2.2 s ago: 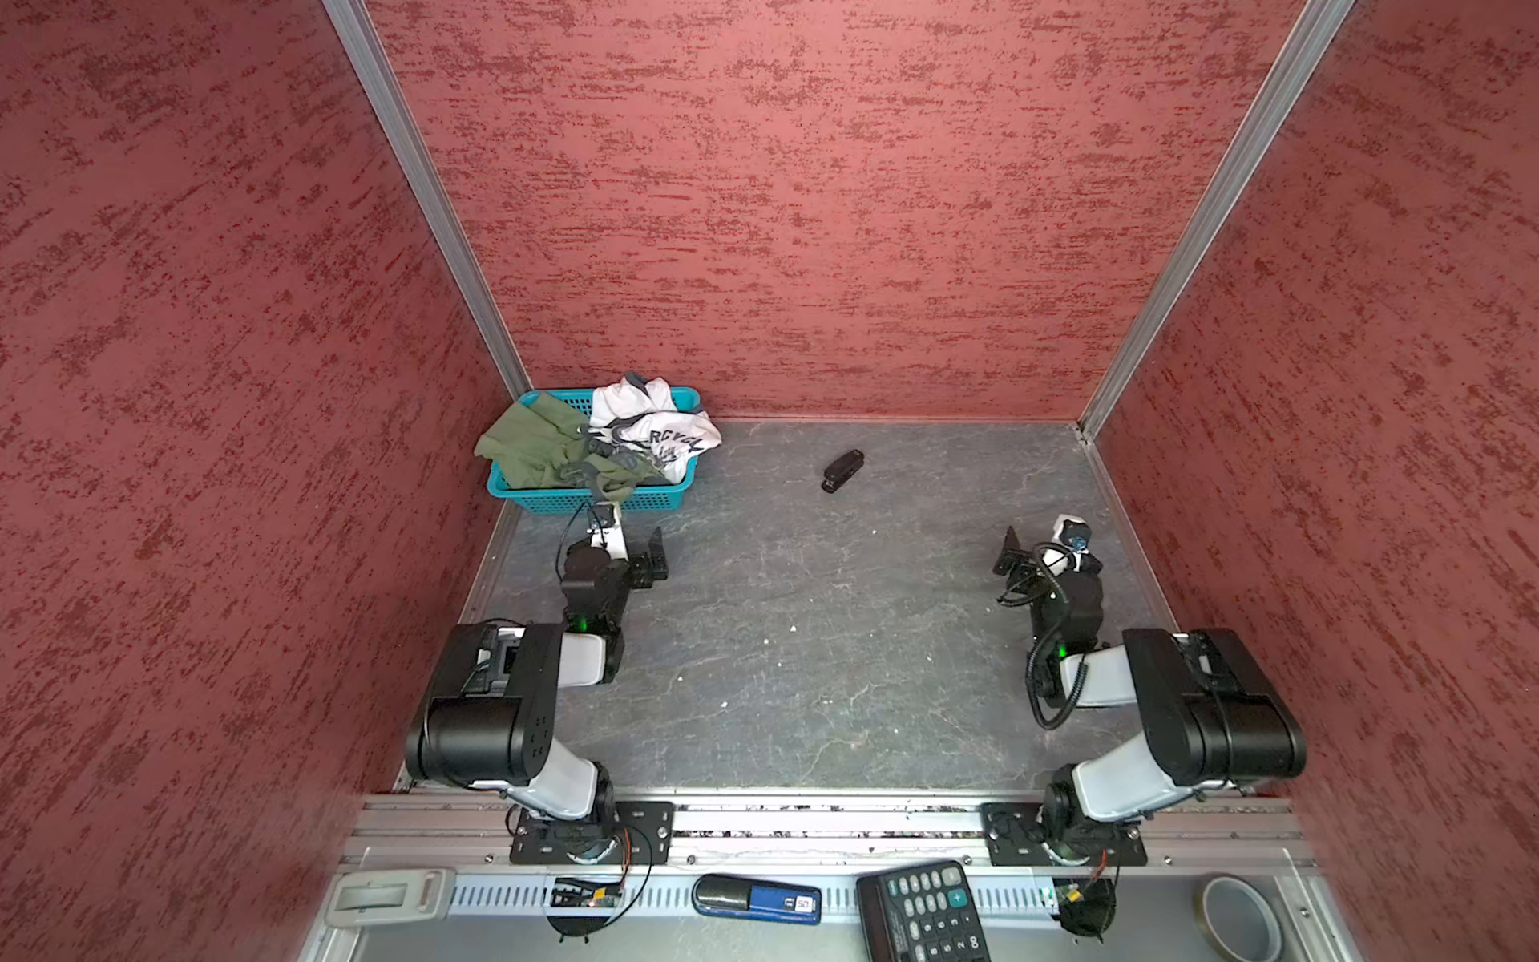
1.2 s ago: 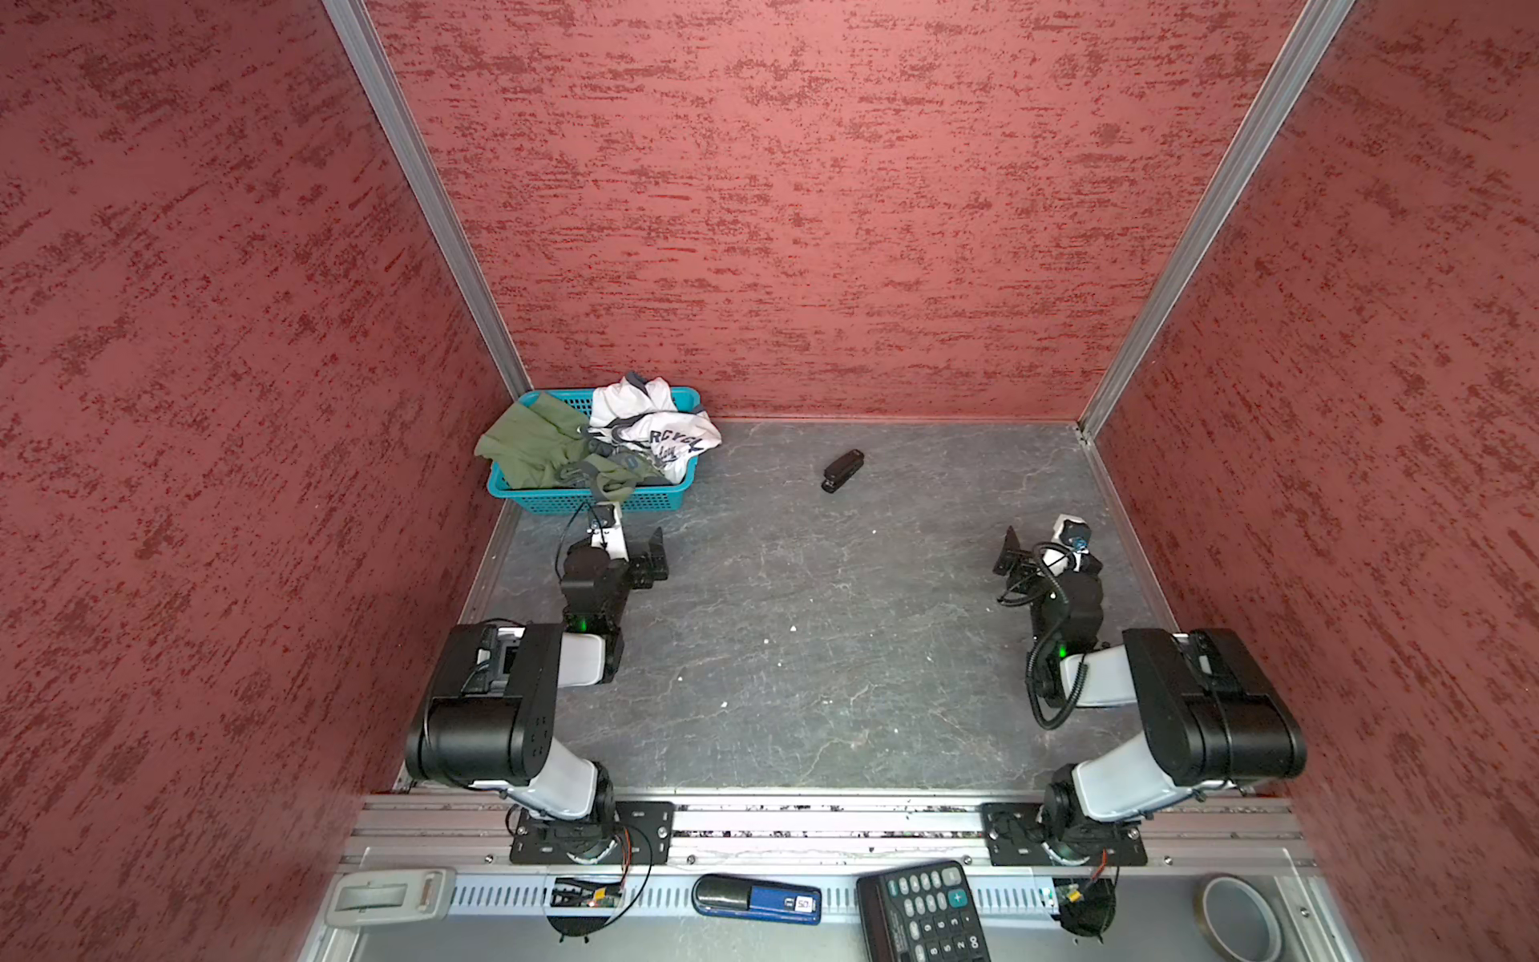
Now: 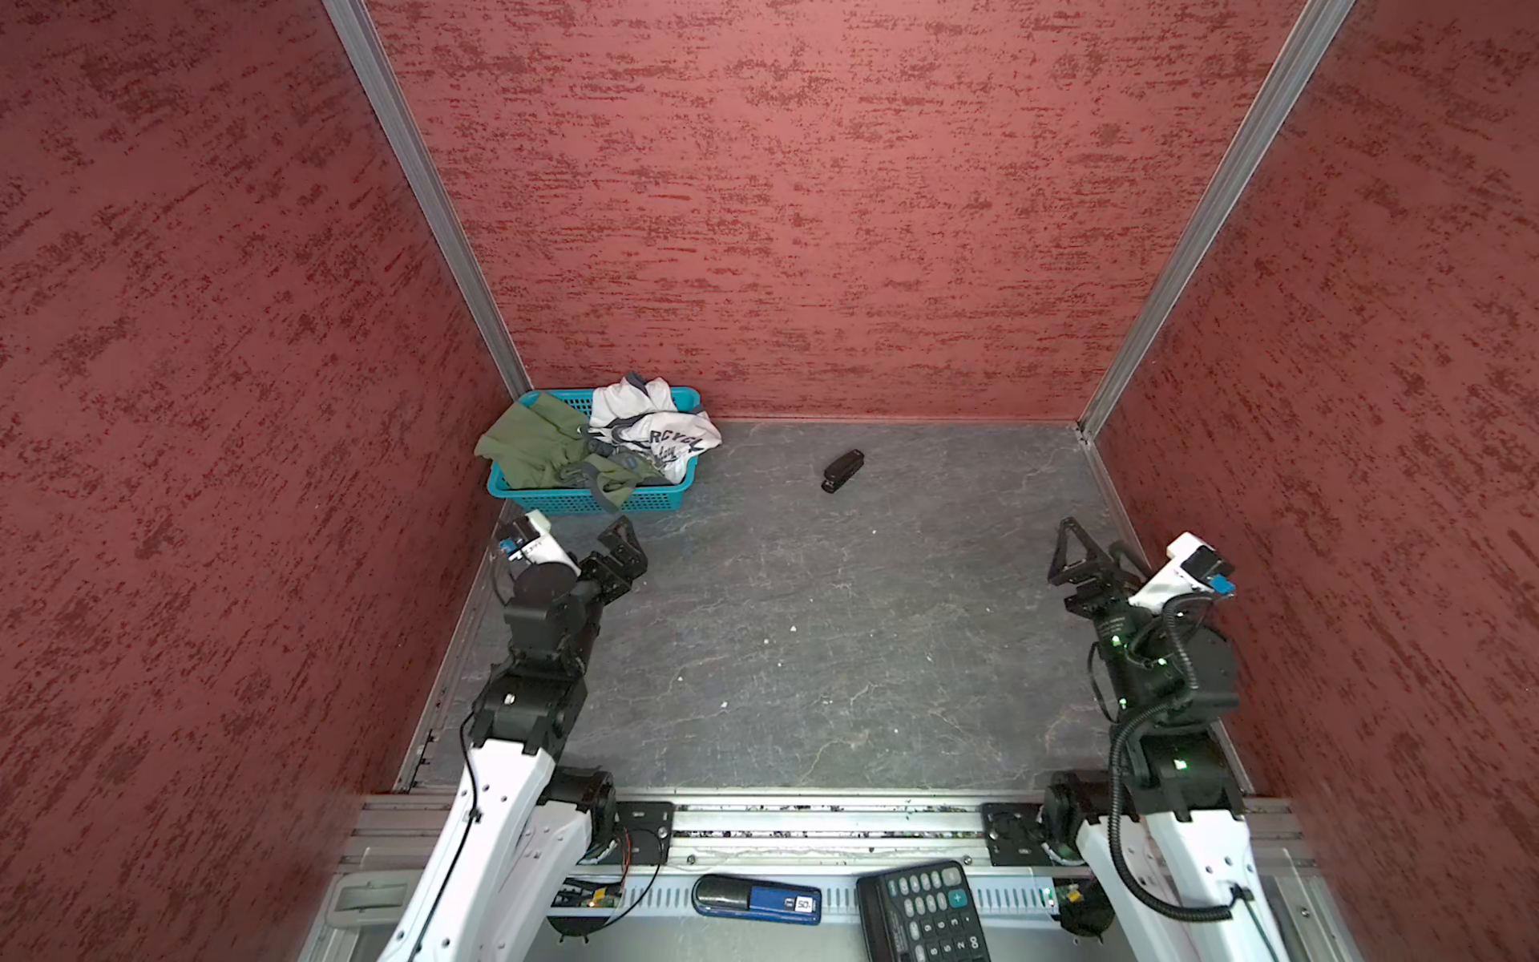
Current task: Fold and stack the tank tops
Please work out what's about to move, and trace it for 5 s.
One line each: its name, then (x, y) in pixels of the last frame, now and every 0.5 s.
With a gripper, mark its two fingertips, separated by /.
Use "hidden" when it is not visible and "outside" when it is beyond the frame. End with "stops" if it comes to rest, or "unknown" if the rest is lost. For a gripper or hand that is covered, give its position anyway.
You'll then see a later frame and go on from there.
white tank top with navy trim: (652, 428) (652, 428) (653, 429) (659, 424) (709, 411) (827, 517) (807, 629) (801, 643) (801, 642) (802, 627) (798, 586)
olive green tank top: (558, 447) (558, 447) (558, 447) (559, 448) (573, 455) (613, 476) stops
robot's left gripper: (575, 554)/(625, 521) (627, 462)/(674, 430) (644, 438)/(678, 408) (671, 414)/(671, 413) (731, 276)/(732, 276) (814, 357)/(815, 357) (765, 560)/(821, 560) (690, 670)/(748, 660) (723, 703)/(774, 700) (753, 671)/(755, 671) (740, 519)/(741, 519)
robot's right gripper: (1065, 518)/(1110, 540) (1007, 538)/(1050, 560) (1002, 543)/(1044, 564) (1005, 546)/(1048, 568) (1007, 547)/(1050, 571) (1016, 531)/(1059, 554) (955, 554)/(998, 572) (859, 609)/(908, 603) (873, 623)/(908, 612) (899, 587)/(900, 587) (924, 518)/(924, 518)

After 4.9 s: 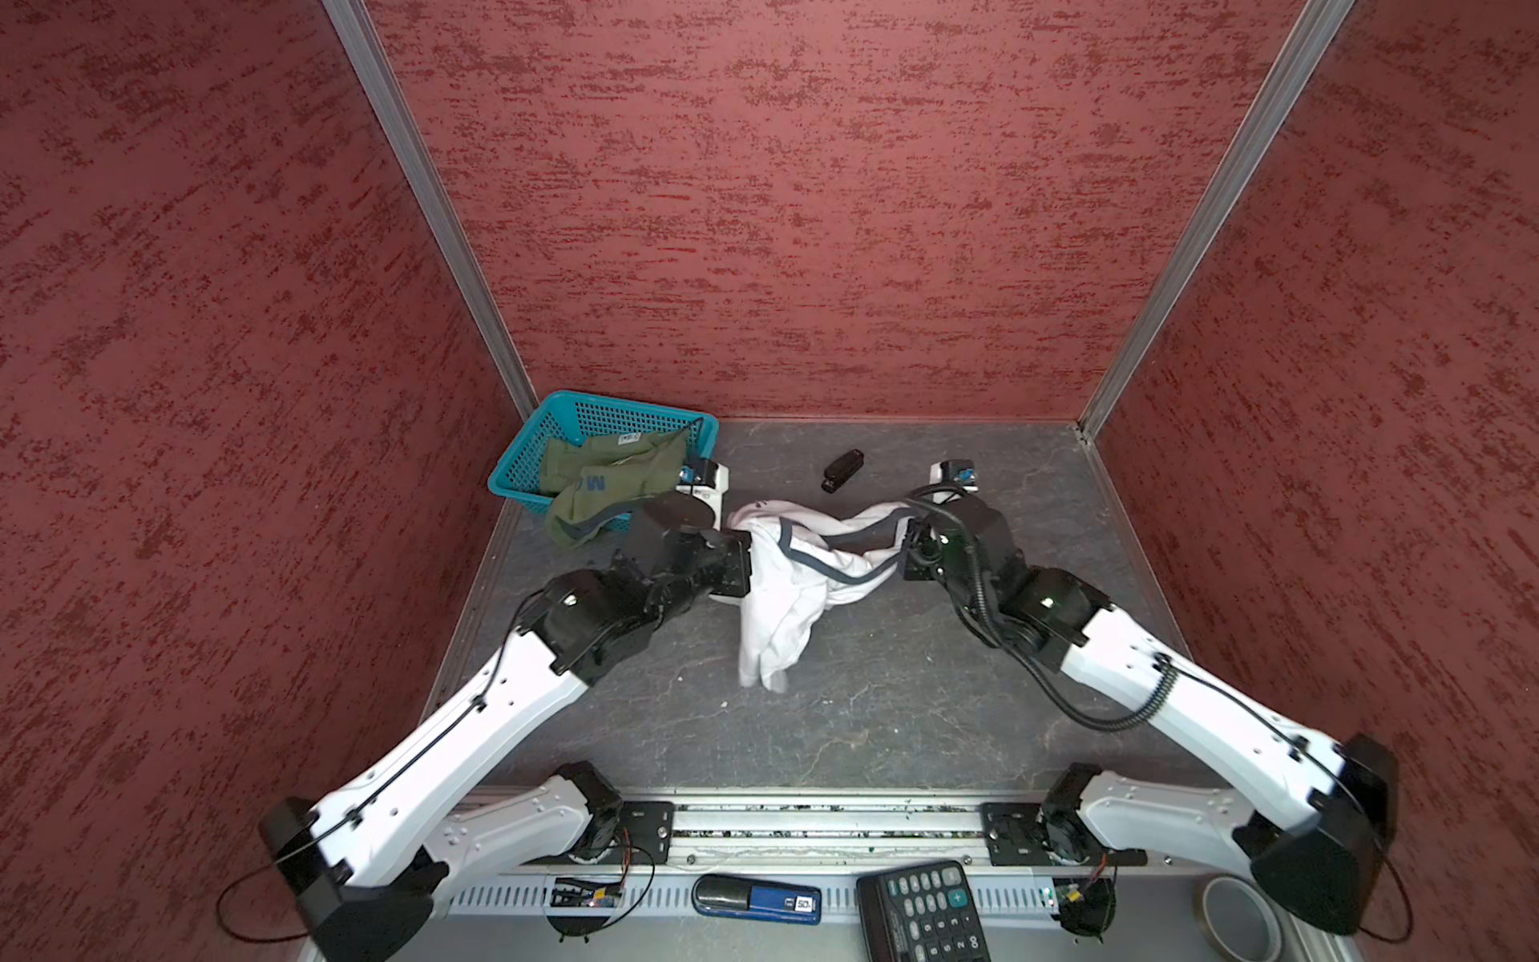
white tank top with navy trim: (798, 577) (800, 613) (813, 635) (813, 635) (813, 635) (815, 633) (825, 630) (837, 630) (819, 561) (803, 614) (801, 616)
robot's left gripper: (749, 542)/(750, 542) (778, 624)/(812, 636) (689, 632)/(741, 625) (676, 654)/(725, 638) (673, 655)/(723, 638) (671, 654)/(721, 635) (684, 640)/(722, 625) (710, 598)/(711, 598) (613, 516)/(613, 515) (632, 666)/(642, 658) (642, 609)/(683, 585)
robot's right gripper: (910, 527)/(911, 527) (945, 618)/(964, 622) (921, 626)/(956, 625) (906, 634)/(931, 630) (926, 613)/(926, 613) (957, 582)/(957, 582) (985, 588)/(985, 588) (1011, 578)/(1011, 578) (1058, 531)/(1058, 531) (1000, 592)/(1000, 592) (1005, 586)/(1005, 586)

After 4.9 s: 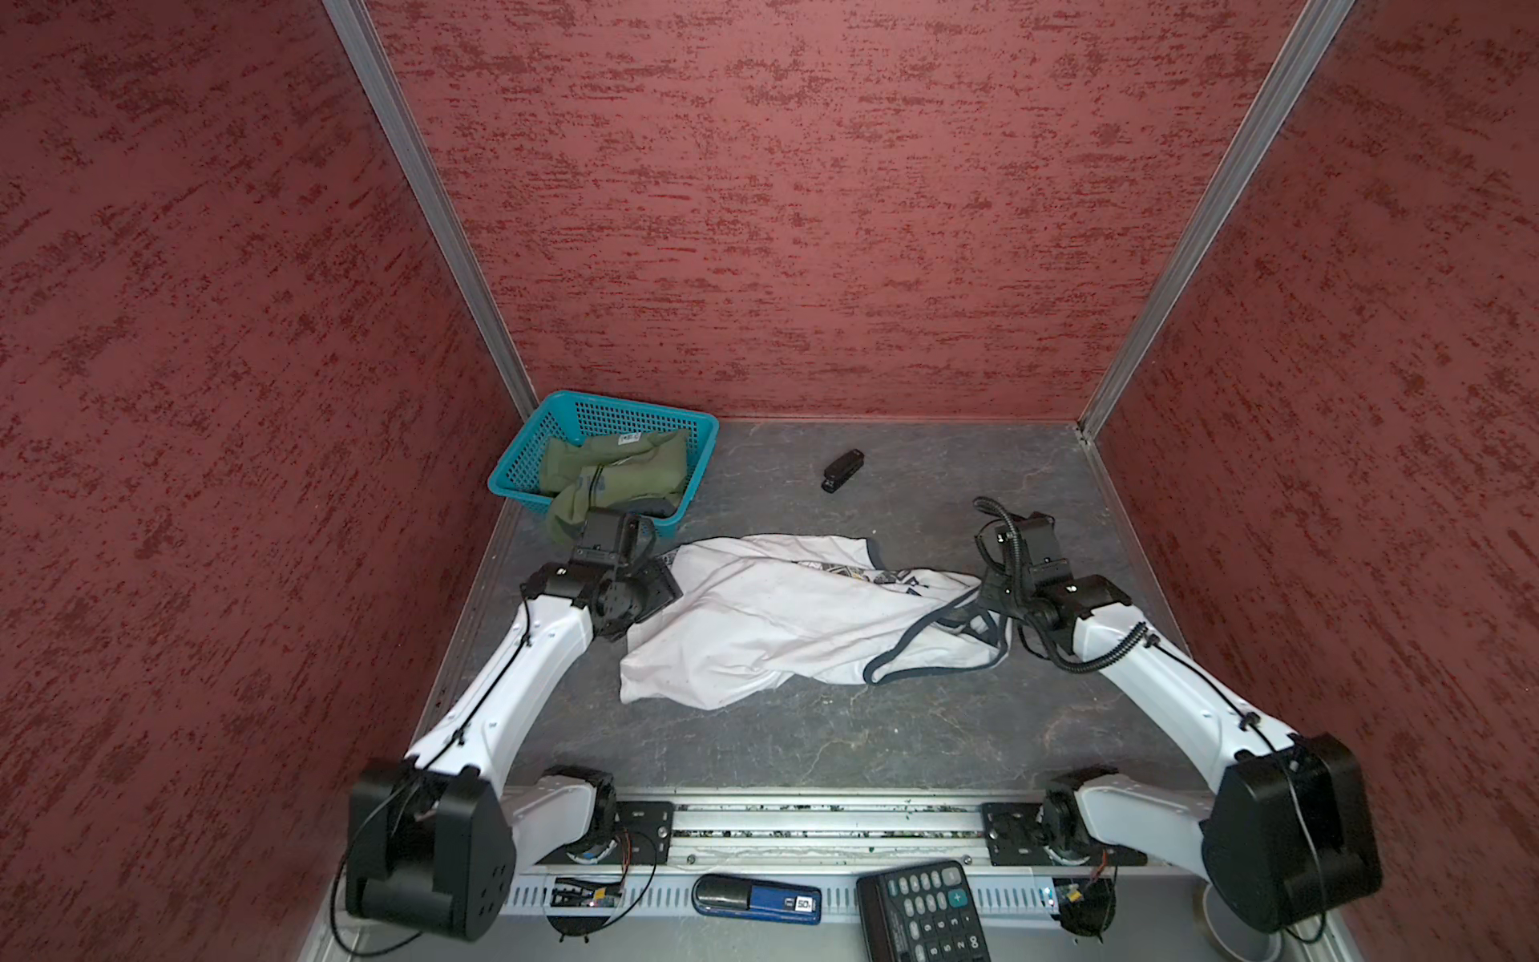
white tank top with navy trim: (801, 616) (801, 616) (804, 616) (806, 617) (806, 620) (806, 620) (816, 617) (823, 615) (825, 613) (847, 597) (828, 609)
robot's left gripper: (633, 616)/(671, 590) (692, 614)/(723, 605) (748, 621)/(749, 621) (736, 680)/(778, 678) (697, 679)/(730, 670) (720, 678)/(724, 677) (691, 577)/(698, 575) (726, 688)/(753, 687) (759, 680)/(761, 680) (692, 563)/(692, 563) (678, 741)/(706, 730)
robot's right gripper: (1003, 588)/(1003, 588) (1012, 584)/(1012, 584) (1022, 584)/(1022, 584) (1019, 584)/(1019, 584) (1017, 584)/(1017, 584) (1018, 583)/(1018, 583) (1038, 543)/(1038, 543) (1031, 566)/(1031, 566) (1030, 566)/(1030, 566) (1059, 545)/(1059, 545) (1042, 587)/(1042, 587)

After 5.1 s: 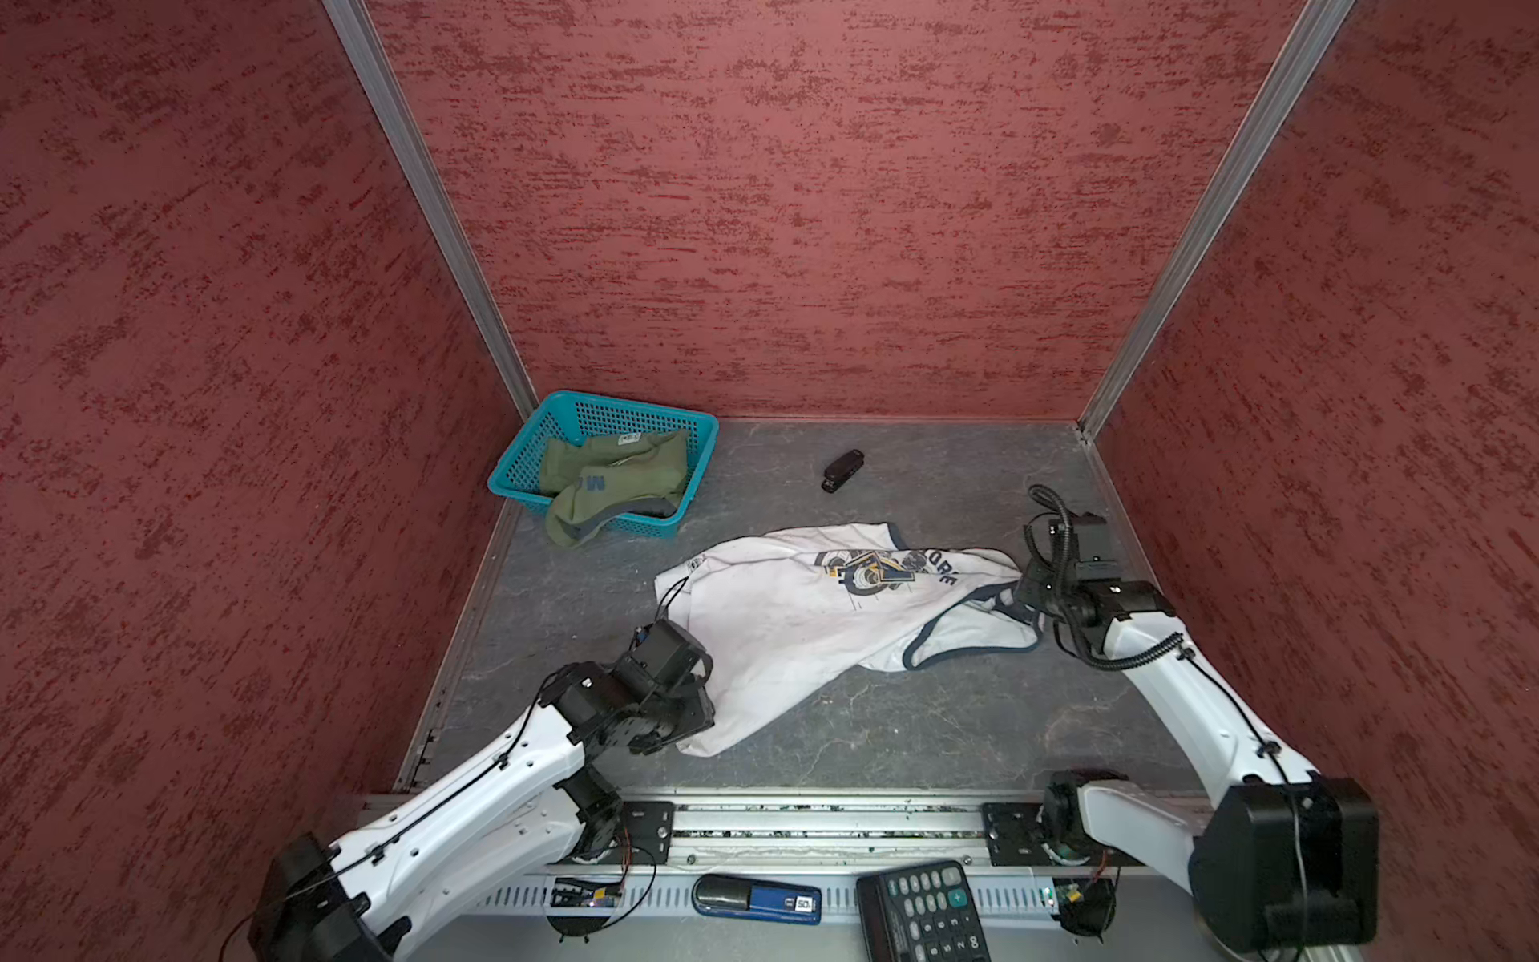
white tank top with navy trim: (822, 613) (822, 613) (822, 613) (825, 610) (827, 605) (815, 611) (815, 611) (815, 609) (812, 600) (811, 584) (815, 574)
robot's left gripper: (678, 729)/(712, 715) (683, 697)/(709, 687) (692, 692)/(706, 687) (705, 661)/(708, 660) (656, 594)/(657, 594) (651, 605)/(652, 604) (647, 601)/(648, 601) (650, 601)/(651, 600) (685, 539)/(686, 538) (679, 523)/(680, 522) (690, 514)/(691, 514)
robot's right gripper: (1041, 586)/(1041, 586) (1038, 584)/(1038, 584) (1037, 582)/(1037, 582) (1037, 582)/(1037, 582) (1025, 576)/(1025, 576) (986, 558)/(1018, 571) (897, 635)/(918, 642) (890, 623)/(896, 626) (895, 603)/(897, 603) (899, 591)/(900, 591) (917, 566)/(918, 566)

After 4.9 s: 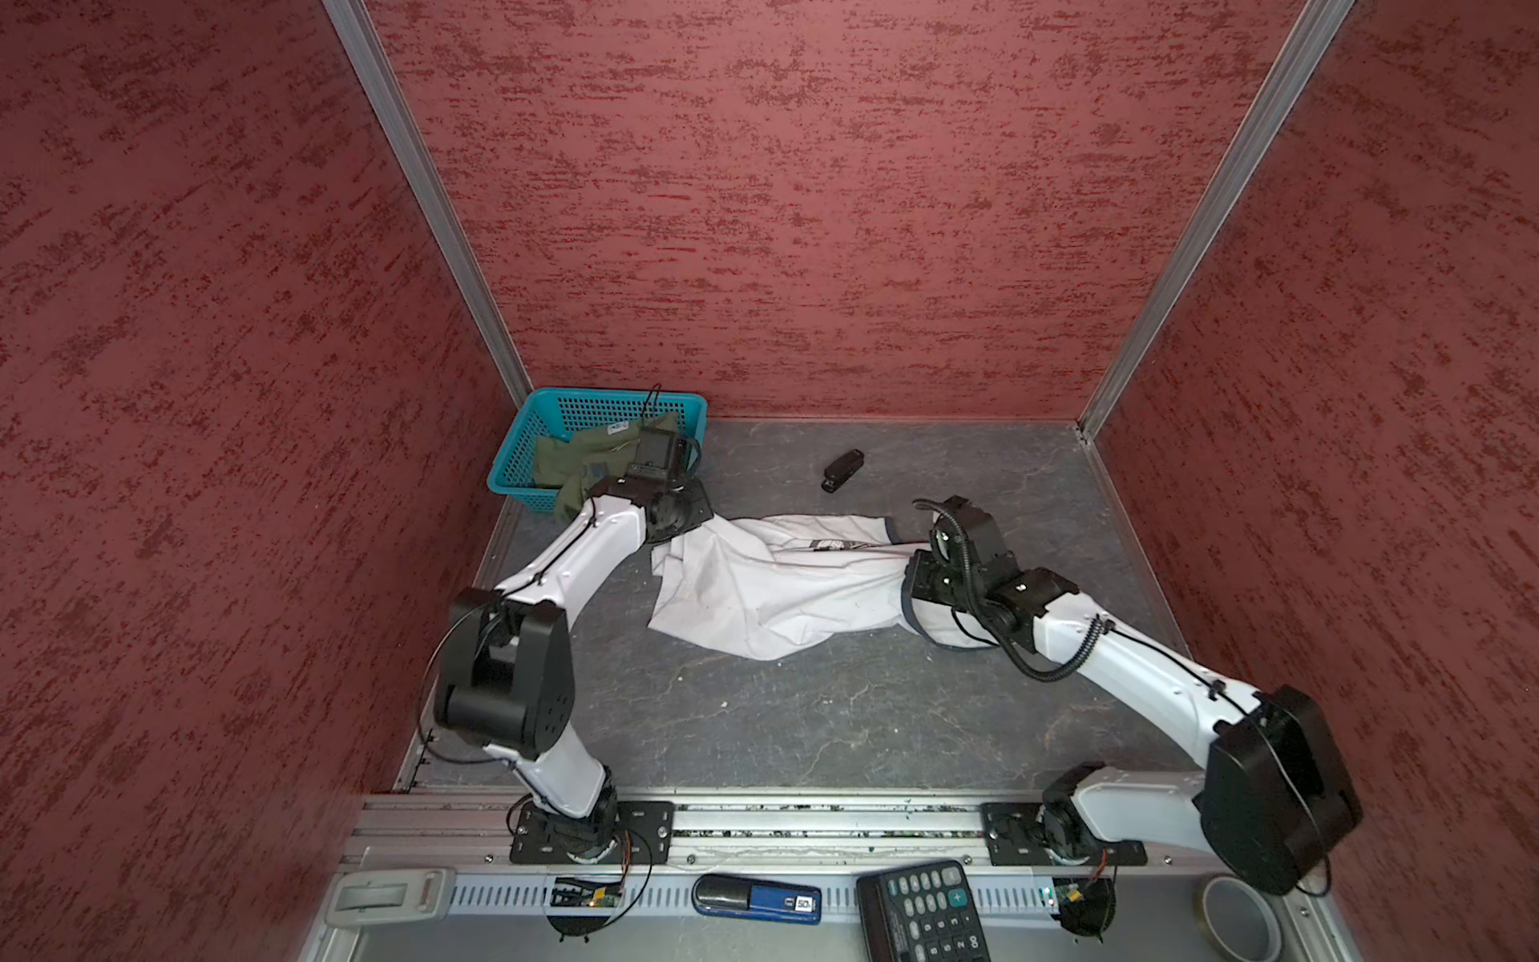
white tank top with navy trim: (813, 580) (825, 553) (830, 577) (802, 639) (791, 663) (791, 662) (791, 661) (805, 656) (831, 650) stops
robot's left gripper: (692, 512)/(693, 512) (634, 499)/(635, 498) (574, 483)/(575, 483) (645, 492)/(647, 491) (657, 520)/(697, 506) (674, 616)/(712, 598) (659, 628)/(696, 607) (648, 634)/(684, 610) (721, 562)/(761, 550) (720, 542)/(758, 532) (683, 551)/(718, 539)
robot's right gripper: (908, 570)/(909, 571) (970, 516)/(972, 516) (1050, 461)/(1052, 461) (919, 523)/(920, 523) (894, 545)/(927, 547) (836, 681)/(866, 670) (865, 672)/(870, 670) (1015, 556)/(1017, 556) (1048, 574)/(1050, 575) (1047, 545)/(1082, 559) (917, 518)/(945, 527)

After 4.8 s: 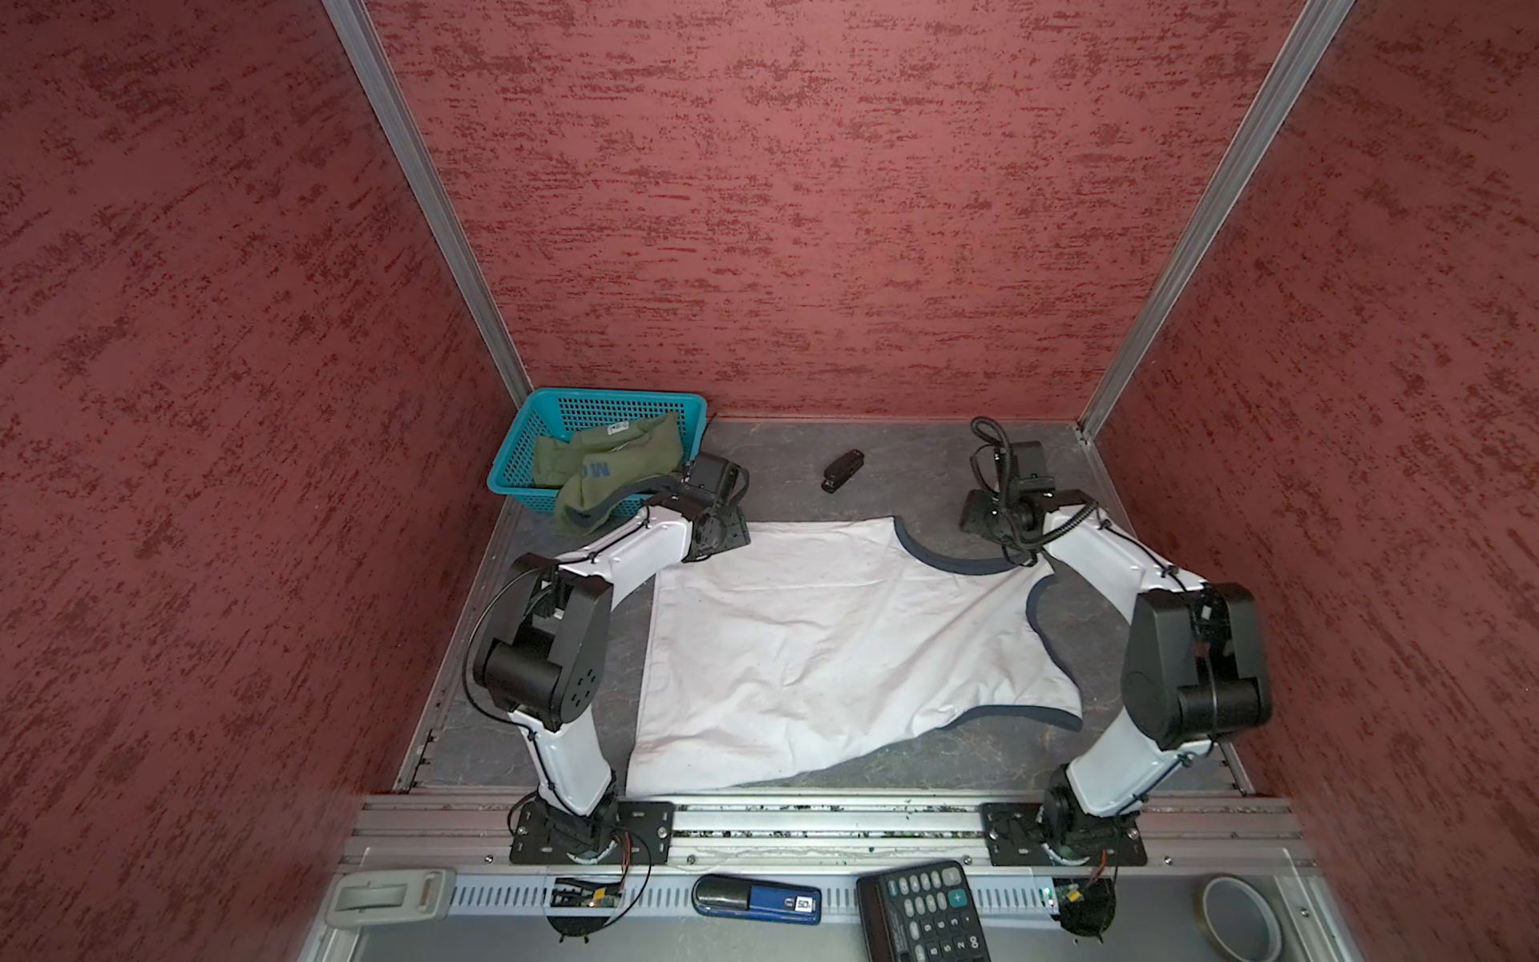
white tank top with navy trim: (837, 645) (837, 645) (837, 645) (837, 645) (851, 620) (861, 601) (861, 601) (861, 601) (860, 581) (859, 559) (858, 551)
robot's left gripper: (702, 541)/(738, 531) (661, 567)/(696, 553) (656, 570)/(690, 554) (656, 569)/(690, 553) (658, 570)/(692, 554) (676, 571)/(714, 556) (640, 684)/(683, 661) (646, 728)/(688, 706) (692, 691)/(694, 690) (704, 544)/(716, 537) (678, 559)/(711, 541)
robot's right gripper: (970, 516)/(1003, 529) (898, 522)/(917, 529) (891, 512)/(898, 514) (891, 517)/(897, 519) (923, 500)/(923, 500) (926, 478)/(946, 488) (951, 580)/(982, 593) (956, 663)/(984, 683) (966, 647)/(967, 648) (967, 547)/(970, 548) (944, 556)/(970, 565)

